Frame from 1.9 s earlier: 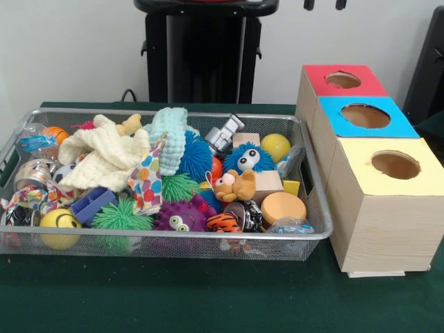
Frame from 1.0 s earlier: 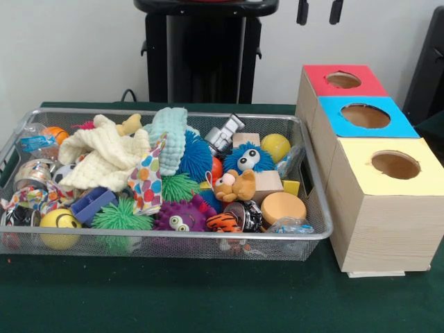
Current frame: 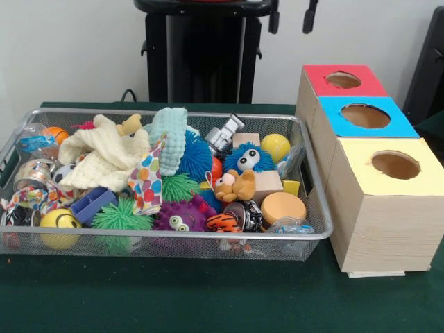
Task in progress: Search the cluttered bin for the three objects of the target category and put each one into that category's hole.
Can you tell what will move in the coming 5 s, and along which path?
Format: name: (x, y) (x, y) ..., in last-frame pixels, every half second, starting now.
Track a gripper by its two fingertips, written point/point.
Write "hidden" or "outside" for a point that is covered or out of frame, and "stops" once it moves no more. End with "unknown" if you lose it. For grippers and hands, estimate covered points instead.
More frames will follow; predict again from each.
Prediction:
gripper: (300, 32)/(275, 32) (252, 46)/(225, 45) (243, 49)/(216, 48) (262, 44)/(235, 44) (264, 72)/(239, 73) (254, 100)/(232, 103) (247, 101)/(224, 103) (246, 100)/(222, 102) (241, 89)/(217, 91) (223, 68)/(198, 69) (202, 64)/(176, 65)

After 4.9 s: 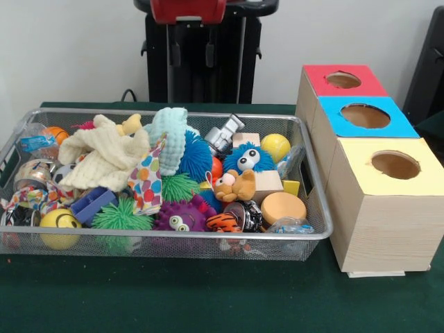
gripper: (205, 64)/(178, 65) (190, 68)/(163, 69) (185, 79)/(158, 80) (189, 86)/(163, 88) (166, 88)/(139, 90) (138, 103)/(111, 105) (117, 104)/(90, 106) (81, 106)/(53, 107) (72, 112)/(43, 113) (72, 110)/(43, 111) (64, 107)/(36, 108)

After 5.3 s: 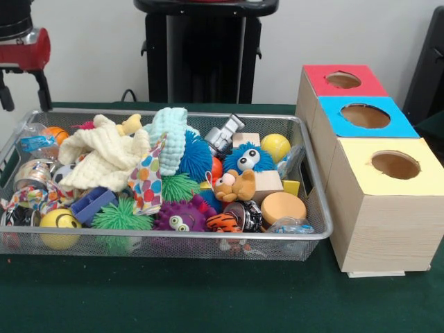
gripper: (42, 109)/(13, 110) (21, 112)/outside (16, 92)/outside (20, 80)/outside (38, 73)/(11, 73) (47, 77)/(21, 78) (68, 100)/(43, 102) (74, 107)/(50, 110) (63, 109)/(38, 111) (53, 111)/(28, 113) (54, 112)/(29, 114)

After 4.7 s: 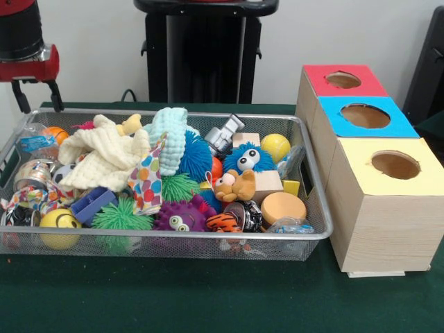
crushed clear plastic bottle with blue label: (40, 144) (40, 144) (38, 145) (35, 148) (35, 152) stops
gripper: (52, 111)/(27, 112) (55, 113)/(30, 115) (64, 120)/(40, 123) (59, 127)/(36, 130) (49, 141)/(25, 143) (48, 139)/(24, 141) (48, 132)/(24, 134) (31, 122)/(5, 123) (30, 121)/(5, 122) (44, 131)/(20, 133) (44, 143)/(20, 145)

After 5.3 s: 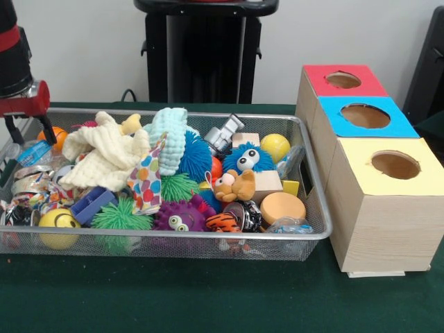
crushed clear plastic bottle with blue label: (37, 156) (37, 156) (37, 156) (36, 156) (36, 156) (35, 155) (36, 156) (39, 162) (44, 167) stops
gripper: (45, 145)/(21, 147) (45, 145)/(21, 147) (45, 145)/(21, 147) (45, 145)/(21, 147) (38, 142)/(13, 143) (29, 136)/(2, 137) (28, 138)/(2, 139) (44, 159)/(19, 161) (43, 166)/(19, 168) stops

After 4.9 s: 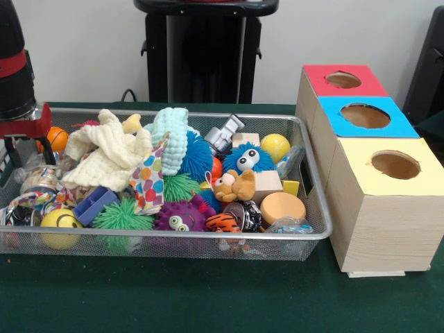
crushed clear plastic bottle with blue label: (44, 167) (43, 168) (43, 168) (37, 163) (32, 157) (28, 146) (34, 133) (54, 119) (94, 101) (128, 87) (152, 81)
gripper: (43, 166)/(19, 168) (35, 168)/(24, 169) (33, 168)/(23, 169) (25, 163)/(15, 163) (18, 156)/(9, 156) (9, 146)/(0, 145) (14, 132)/(6, 132) (37, 117)/(29, 116) (79, 99)/(71, 100) (115, 85)/(109, 86) (140, 79)/(134, 80)

